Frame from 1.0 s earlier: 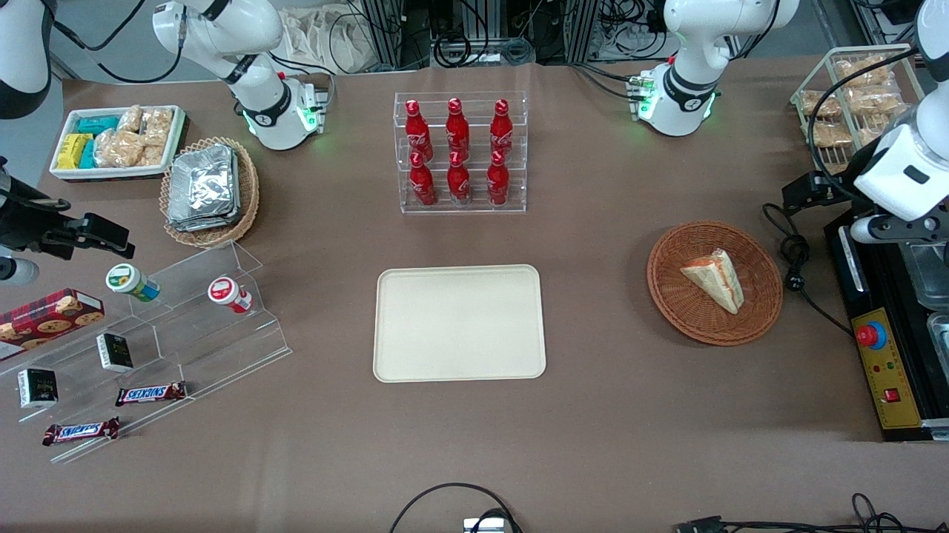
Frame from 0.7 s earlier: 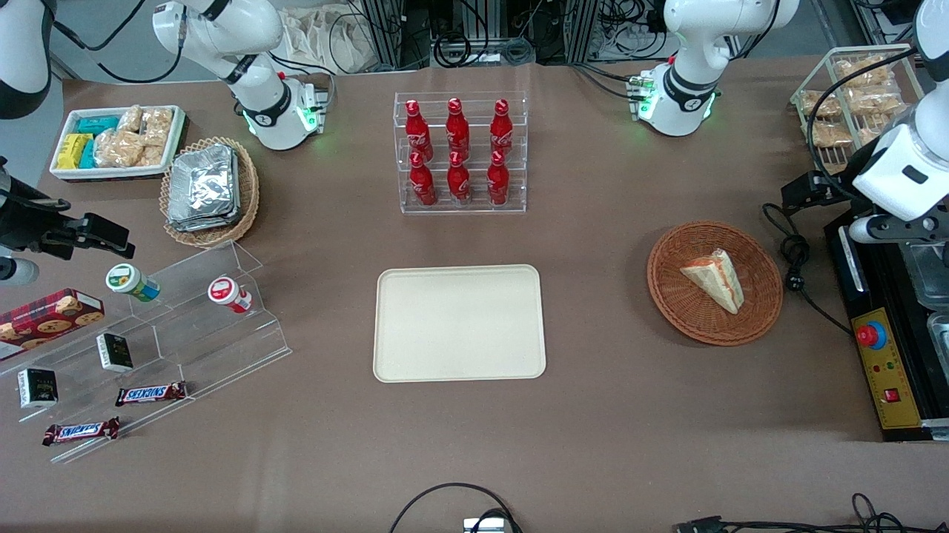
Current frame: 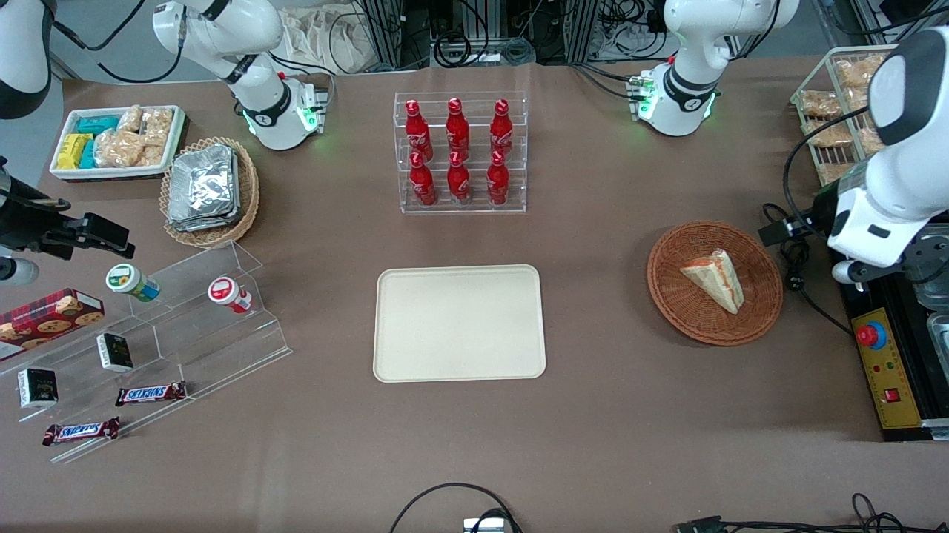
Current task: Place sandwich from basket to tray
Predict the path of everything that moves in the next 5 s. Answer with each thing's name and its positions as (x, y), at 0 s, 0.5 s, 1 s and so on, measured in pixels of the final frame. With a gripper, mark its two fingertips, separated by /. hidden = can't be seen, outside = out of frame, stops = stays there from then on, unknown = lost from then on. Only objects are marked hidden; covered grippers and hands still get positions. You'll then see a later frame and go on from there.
wrapped triangular sandwich: (716, 278) (716, 278) (716, 278) (716, 278) (716, 278) (716, 278) (721, 279) (719, 279) (664, 285) (600, 295) (547, 307)
gripper: (766, 240)/(818, 222) (735, 257)/(772, 231) (723, 265)/(753, 237) (715, 274)/(740, 247) (702, 279)/(725, 253) (702, 275)/(713, 263) (716, 269)/(722, 263) (714, 265)/(723, 260) (659, 262)/(669, 260) (596, 269)/(606, 268) (539, 283)/(547, 282)

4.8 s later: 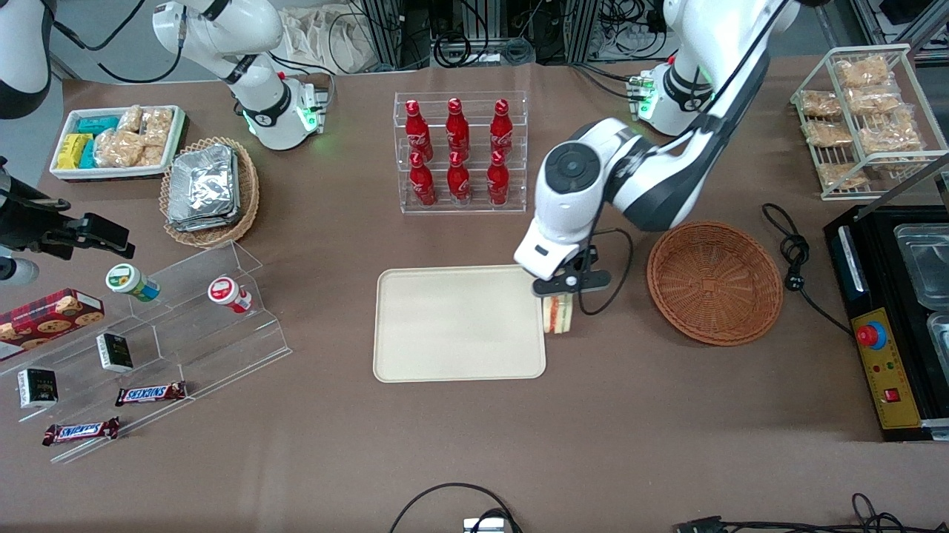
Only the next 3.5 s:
wrapped triangular sandwich: (558, 303) (524, 315) (512, 316) stops
gripper: (553, 278)/(562, 277) (519, 291)/(527, 290) (507, 295)/(515, 295) (508, 299)/(516, 298) (502, 301)/(525, 298) (493, 315)/(533, 307) (553, 340)/(596, 319) (630, 343)/(676, 318)

